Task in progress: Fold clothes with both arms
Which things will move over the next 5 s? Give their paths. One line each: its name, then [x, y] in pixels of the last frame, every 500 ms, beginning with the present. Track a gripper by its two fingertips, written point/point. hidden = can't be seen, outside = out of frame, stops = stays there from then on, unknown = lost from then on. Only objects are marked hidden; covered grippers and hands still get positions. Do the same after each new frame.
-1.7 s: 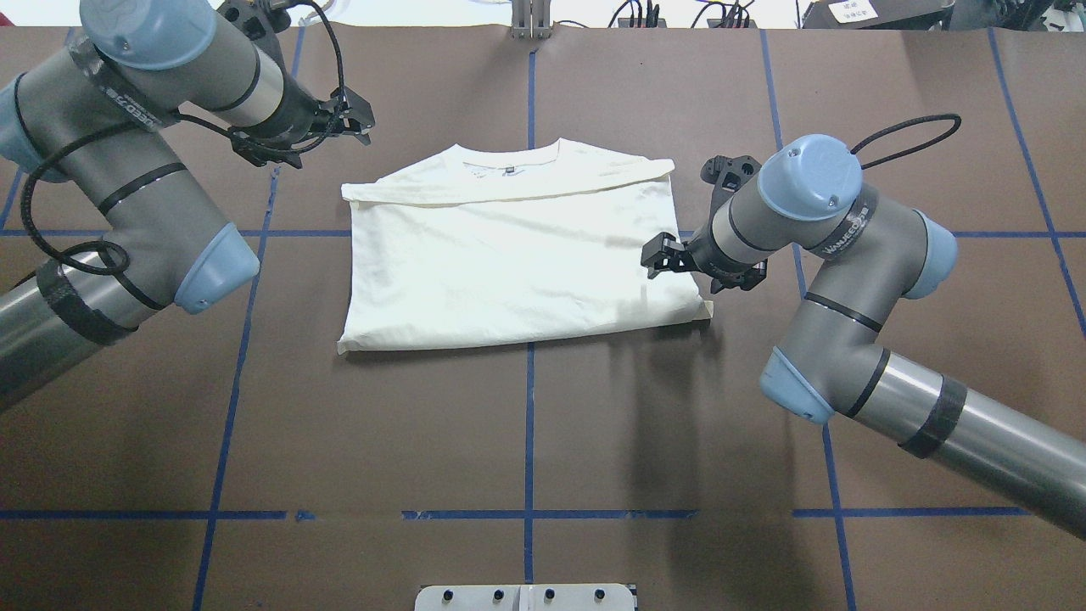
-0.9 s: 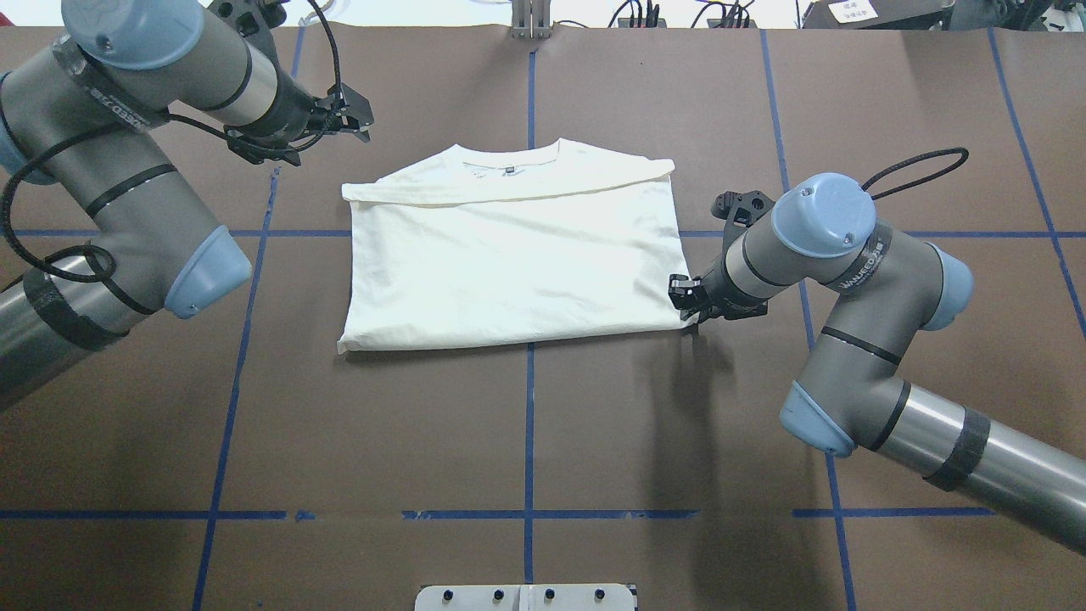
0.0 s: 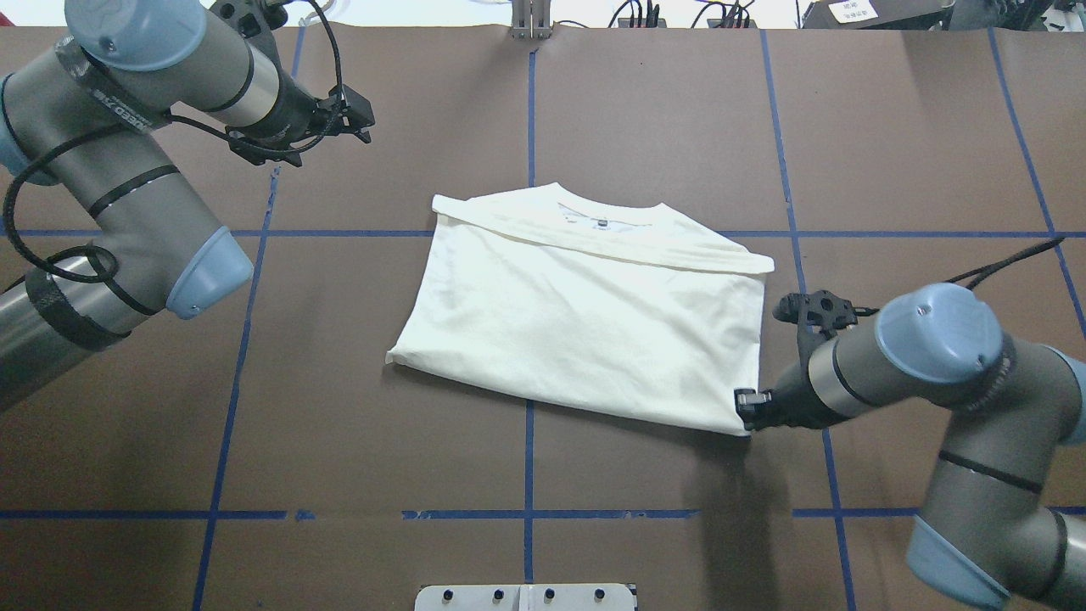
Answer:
white T-shirt: [590, 312] [651, 410] [665, 429] [665, 429] [665, 429] [665, 429] [642, 406] [614, 379] [586, 352] [557, 308] [545, 289]
robot's left gripper: [302, 159]/[365, 138] [304, 159]/[367, 138] [325, 184]/[387, 165] [408, 315]/[466, 291] [449, 409]/[502, 384] [440, 420]/[489, 396] [464, 409]/[471, 405] [444, 343]/[446, 342] [438, 226]/[440, 225] [454, 152]/[456, 151] [459, 143]/[461, 142]
robot's right gripper: [747, 424]/[751, 425] [781, 586]/[785, 586] [738, 591]/[769, 591] [698, 413]/[764, 427] [683, 344]/[747, 363] [680, 339]/[745, 358] [680, 338]/[744, 358] [672, 331]/[736, 351] stops

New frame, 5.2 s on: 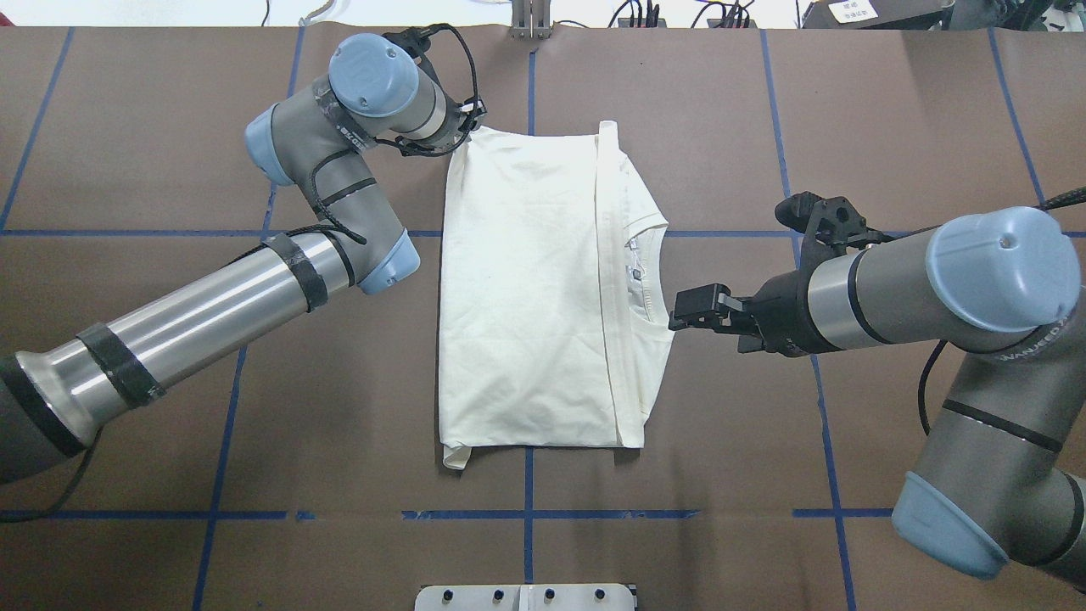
robot's left gripper: [453, 140]/[464, 135] [408, 145]/[461, 124] [367, 158]/[429, 139] [357, 163]/[420, 145] [359, 165]/[422, 148] [360, 166]/[424, 149] [362, 167]/[425, 149] [366, 168]/[429, 151] [371, 173]/[434, 155] [374, 174]/[437, 157] [397, 236]/[458, 215]
robot's right gripper: [672, 321]/[735, 342] [652, 312]/[714, 328] [610, 339]/[677, 340] [595, 377]/[659, 374] [606, 400]/[670, 395] [610, 408]/[674, 402] [616, 405]/[679, 398] [626, 398]/[689, 390] [656, 390]/[721, 380] [689, 369]/[757, 359] [651, 337]/[722, 329]

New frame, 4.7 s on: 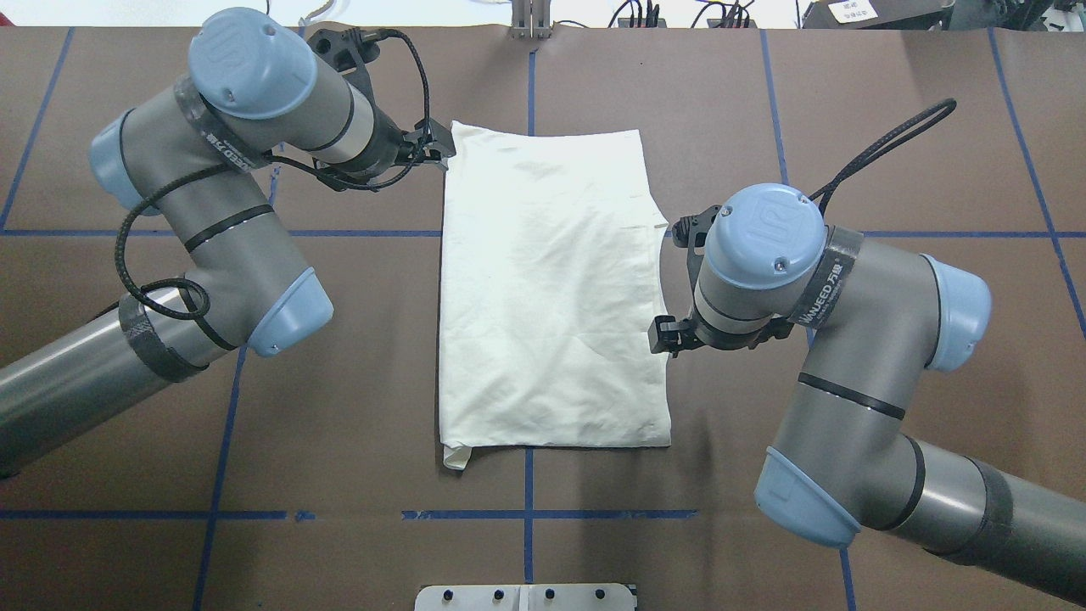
robot's left gripper: [380, 185]/[443, 167] [405, 293]/[464, 267] [429, 387]/[476, 355] [432, 433]/[474, 402] [433, 444]/[472, 414] [440, 456]/[476, 427] [442, 459]/[474, 433] [439, 458]/[471, 432] [452, 450]/[461, 442] stops
robot's right gripper: [675, 352]/[745, 343] [643, 326]/[714, 321] [640, 318]/[712, 314] [639, 314]/[712, 311] [639, 314]/[711, 310] [642, 314]/[713, 311] [642, 314]/[714, 310] [644, 314]/[716, 311] [647, 315]/[719, 312] [645, 317]/[718, 316] [604, 363]/[672, 384]

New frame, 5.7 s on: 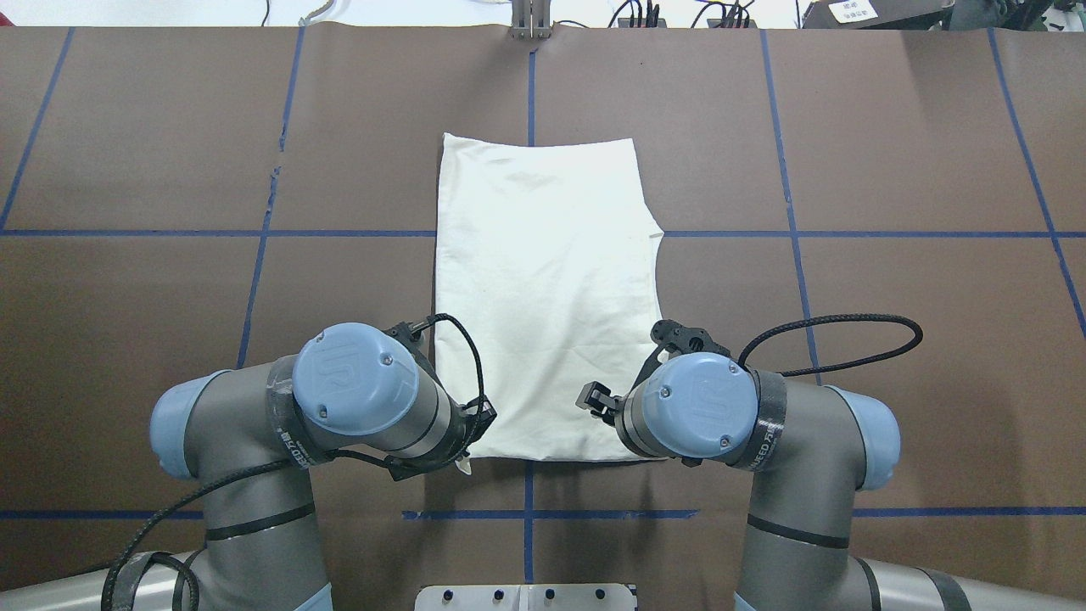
white T-shirt: [548, 302] [548, 302] [548, 302] [548, 302] [548, 303] [548, 304] [547, 310] [548, 337] [546, 318] [547, 281] [547, 263]
robot's left gripper: [461, 450]/[463, 448] [466, 450]/[467, 449] [466, 451]/[468, 449] [466, 451]/[468, 449] [468, 450]/[470, 449] [469, 450]/[472, 448] [470, 462]/[473, 461] [471, 491]/[474, 490] [470, 441]/[472, 440] [464, 305]/[466, 304] [470, 230]/[472, 228]
robot's right gripper: [603, 416]/[662, 448] [611, 420]/[669, 450] [615, 422]/[672, 452] [617, 422]/[668, 449] [633, 425]/[645, 430] [624, 413]/[627, 415] [615, 423]/[619, 425] [634, 450]/[638, 451] [620, 389]/[623, 391] [617, 278]/[620, 279] [604, 210]/[607, 212]

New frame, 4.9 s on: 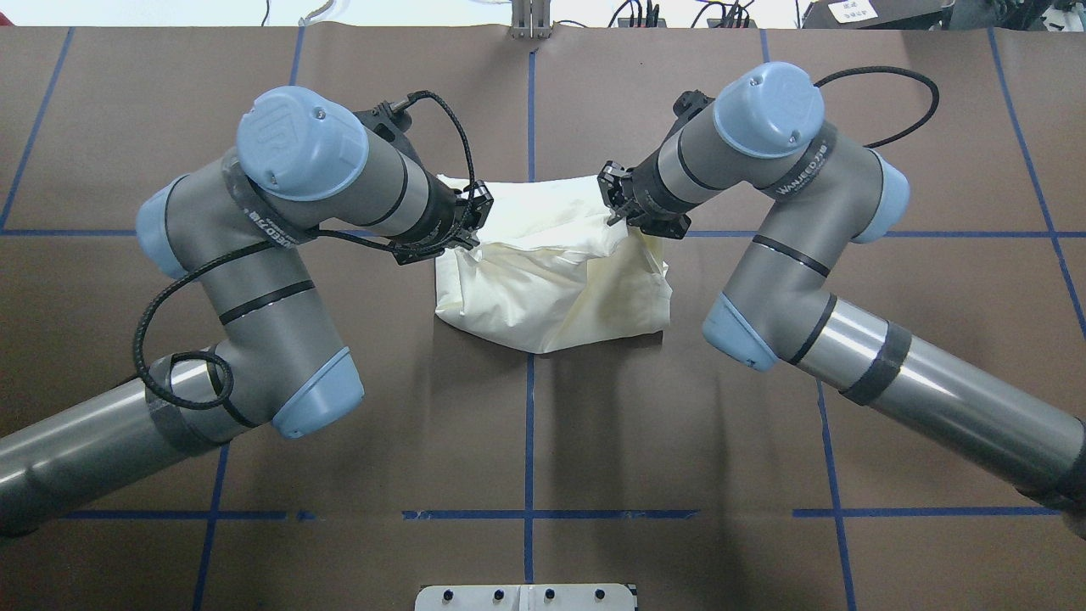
white T-shirt: [548, 265] [545, 257] [545, 254] [545, 244] [545, 243] [545, 243] [545, 243] [545, 243] [548, 244] [547, 253] [547, 262]
robot's left gripper: [470, 241]/[472, 240] [465, 203]/[466, 201] [464, 184]/[466, 183] [438, 168]/[458, 155] [386, 150]/[438, 123] [363, 155]/[416, 130] [418, 218]/[469, 199] [446, 261]/[494, 246] [465, 283]/[512, 270] [470, 345]/[516, 337] [469, 376]/[514, 369]
robot's right gripper: [612, 221]/[614, 223] [590, 196]/[592, 198] [590, 190]/[593, 192] [602, 170]/[626, 184] [600, 134]/[652, 164] [561, 165]/[618, 193] [564, 165]/[621, 191] [579, 151]/[637, 175] [584, 143]/[642, 167] stops

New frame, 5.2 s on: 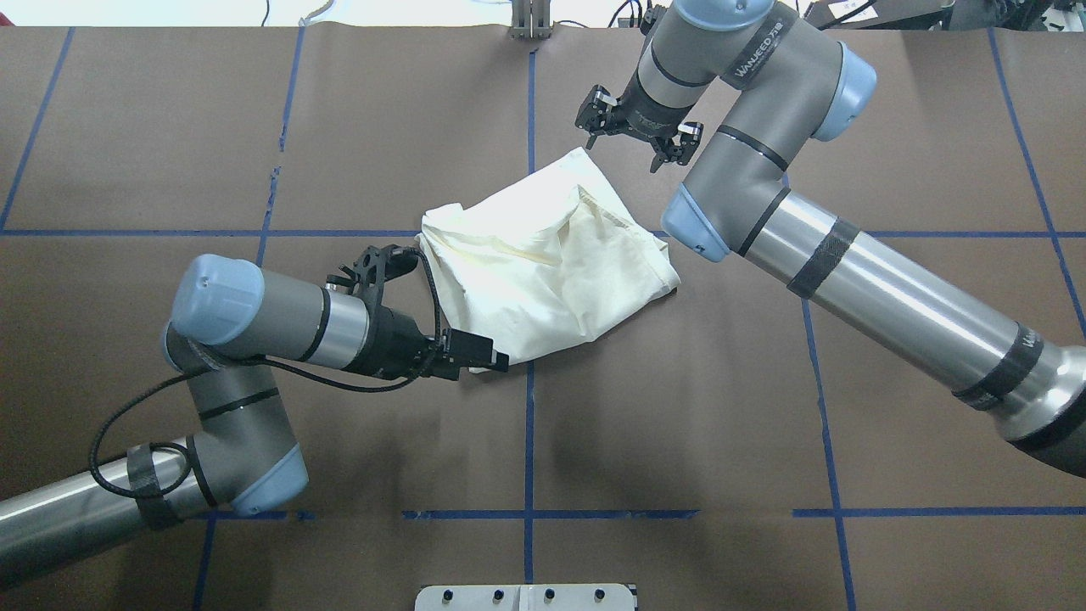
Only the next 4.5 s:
robot's left gripper: [454, 362]/[500, 354] [387, 271]/[434, 259] [367, 244]/[414, 231] [364, 241]/[411, 228] [364, 242]/[411, 229] [363, 242]/[410, 229] [363, 242]/[410, 228] [363, 242]/[410, 229] [348, 224]/[395, 210] [240, 151]/[288, 143]
robot's right gripper: [590, 148]/[649, 168] [584, 171]/[640, 193] [552, 185]/[605, 206] [556, 198]/[583, 208] [566, 194]/[591, 202] [580, 193]/[586, 196] [591, 181]/[592, 181] [610, 168]/[610, 168] [610, 149]/[629, 160] [658, 92]/[720, 109]

